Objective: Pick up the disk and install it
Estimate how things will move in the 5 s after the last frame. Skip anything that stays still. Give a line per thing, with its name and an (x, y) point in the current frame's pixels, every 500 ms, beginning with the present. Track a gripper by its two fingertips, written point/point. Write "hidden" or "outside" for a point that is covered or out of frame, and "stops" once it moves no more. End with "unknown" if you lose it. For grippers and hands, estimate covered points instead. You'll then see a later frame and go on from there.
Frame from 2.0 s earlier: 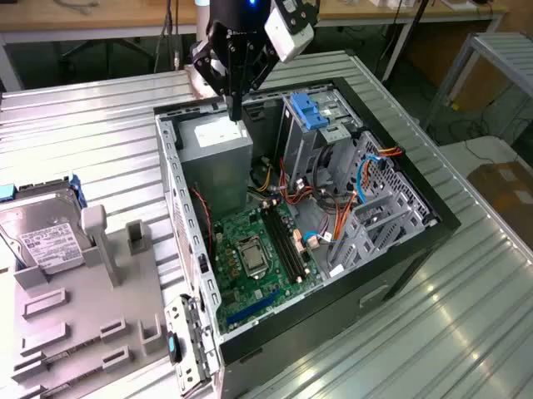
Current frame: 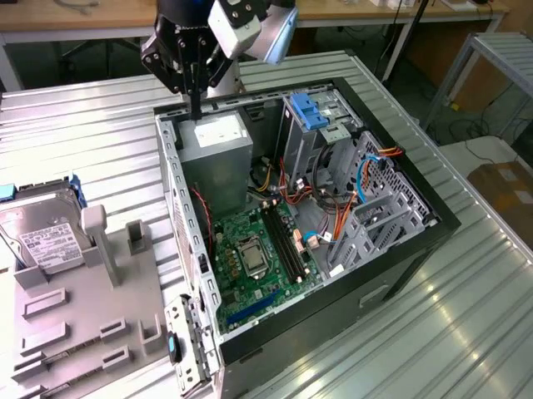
gripper: (120, 126)/(120, 126) (94, 128)/(94, 128) (72, 131)/(71, 131) (50, 134)/(49, 135) (22, 139)/(22, 139) (3, 143)/(2, 143) outside outside outside outside outside

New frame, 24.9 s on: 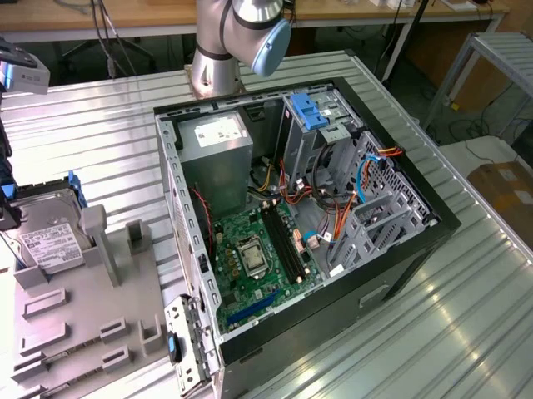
hard disk in blue caddy: (42, 227) (42, 227) (42, 228) (42, 228) (42, 228) (42, 227) (42, 226) (42, 226) (41, 223) (40, 220) (37, 215)

